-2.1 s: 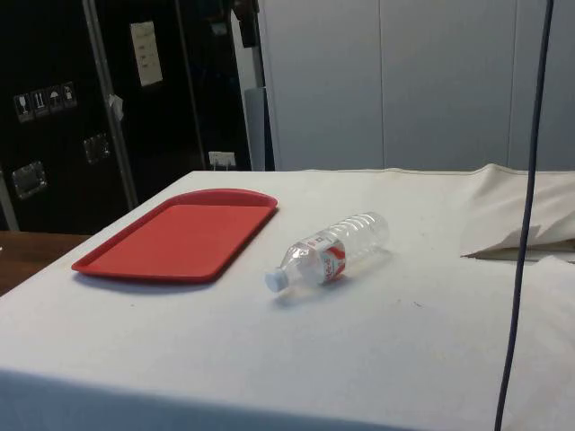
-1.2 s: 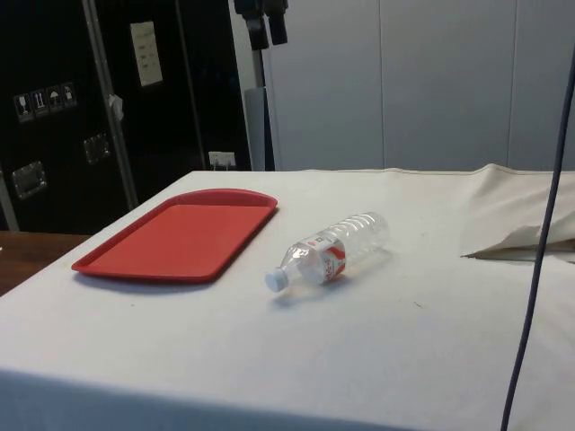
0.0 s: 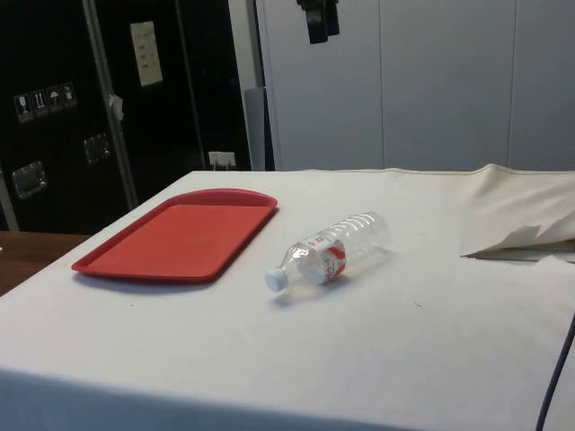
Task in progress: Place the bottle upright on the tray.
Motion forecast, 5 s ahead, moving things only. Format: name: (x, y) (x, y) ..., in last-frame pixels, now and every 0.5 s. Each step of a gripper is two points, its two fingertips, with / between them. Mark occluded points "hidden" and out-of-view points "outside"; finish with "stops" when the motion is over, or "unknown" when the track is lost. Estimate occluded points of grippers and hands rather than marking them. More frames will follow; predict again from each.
black robot gripper: (318, 41)/(332, 34) (322, 41)/(335, 33) (319, 46)/(331, 36) (316, 53)/(327, 42) (314, 65)/(322, 52) (313, 81)/(316, 66) (313, 98)/(314, 80) (310, 116)/(310, 98) (309, 130)/(308, 111) (308, 144)/(305, 123) (306, 156)/(299, 133)

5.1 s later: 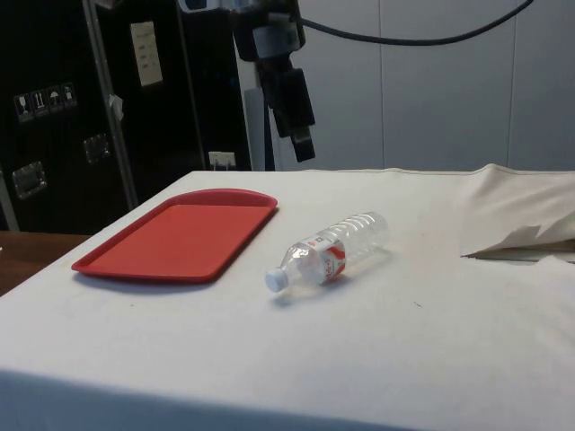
black robot gripper: (305, 158)/(298, 136) (302, 167)/(293, 143) (306, 181)/(293, 157) (308, 197)/(294, 172) (311, 211)/(296, 186) (316, 223)/(300, 197) (321, 235)/(303, 209) (323, 235)/(304, 209) (326, 236)/(307, 211) (331, 242)/(310, 218) (334, 246)/(313, 224)

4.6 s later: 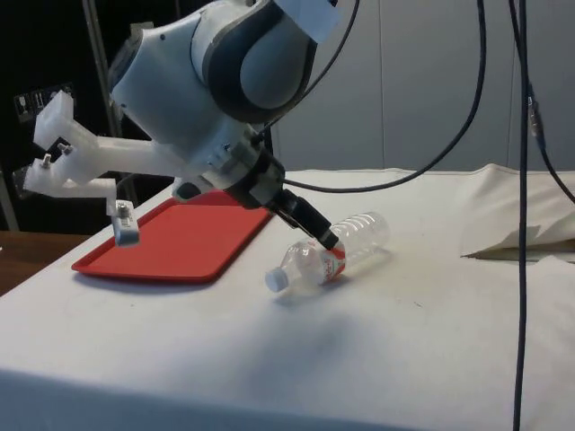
black robot gripper: (332, 243)/(311, 220) (335, 247)/(314, 224) (338, 245)/(315, 223) (339, 246)/(315, 225) (339, 250)/(314, 229) (339, 257)/(314, 236) (341, 257)/(315, 237) (342, 259)/(315, 239) (341, 262)/(314, 242) (341, 265)/(314, 245) (346, 265)/(320, 245)

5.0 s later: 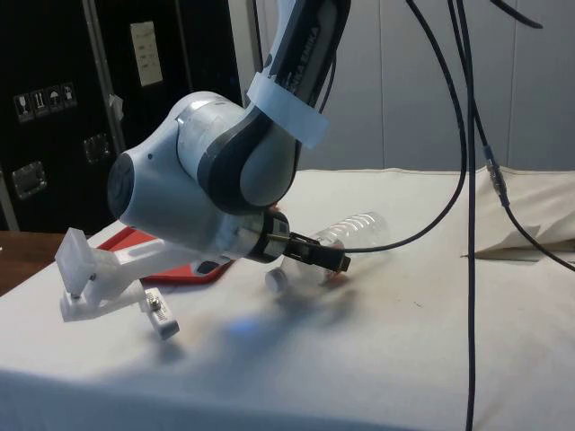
clear plastic water bottle: (332, 250) (334, 249) (333, 244) (328, 227) (322, 207) (313, 205) (305, 202) (296, 202) (287, 202) (277, 198) (270, 191)
black robot gripper: (346, 265)/(320, 245) (341, 260)/(323, 247) (338, 256)/(323, 245) (332, 237)/(319, 228) (325, 215)/(313, 206) (316, 210)/(304, 201) (307, 206)/(295, 197) (298, 205)/(287, 196) (288, 204)/(277, 195) (278, 201)/(268, 192) (270, 194)/(262, 185)

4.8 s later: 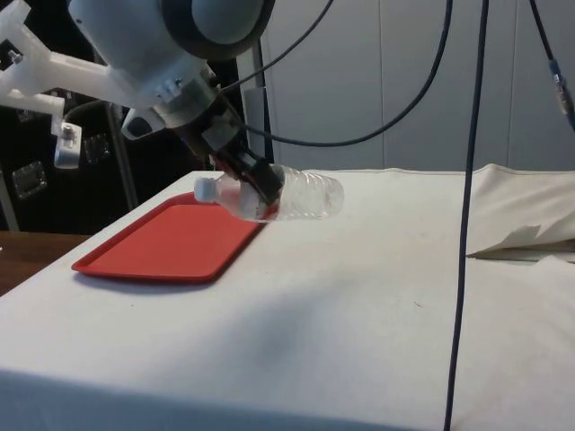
clear plastic water bottle: (273, 194) (266, 187) (260, 180) (253, 173) (248, 163) (244, 152) (237, 140) (228, 129) (216, 119) (203, 112) (191, 106)
black robot gripper: (273, 197)/(264, 188) (266, 189)/(258, 181) (260, 182)/(252, 174) (253, 174)/(246, 166) (248, 164)/(242, 156) (243, 154)/(237, 146) (236, 142)/(231, 134) (227, 131)/(224, 123) (214, 120)/(212, 112) (200, 113)/(199, 106) (187, 108)/(187, 101)

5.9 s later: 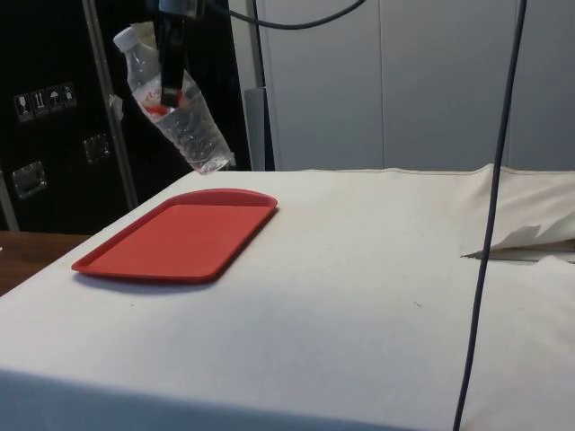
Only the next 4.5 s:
clear plastic water bottle: (175, 104) (166, 103) (157, 100) (152, 97) (150, 99) (147, 103) (144, 108) (143, 115) (144, 123) (146, 135)
black robot gripper: (169, 105)/(172, 98) (159, 103)/(162, 97) (150, 99)/(154, 93) (145, 96)/(149, 91) (143, 98)/(147, 93) (141, 102)/(145, 96) (139, 107)/(143, 101) (139, 114)/(143, 108) (140, 121)/(144, 116) (143, 133)/(148, 127)

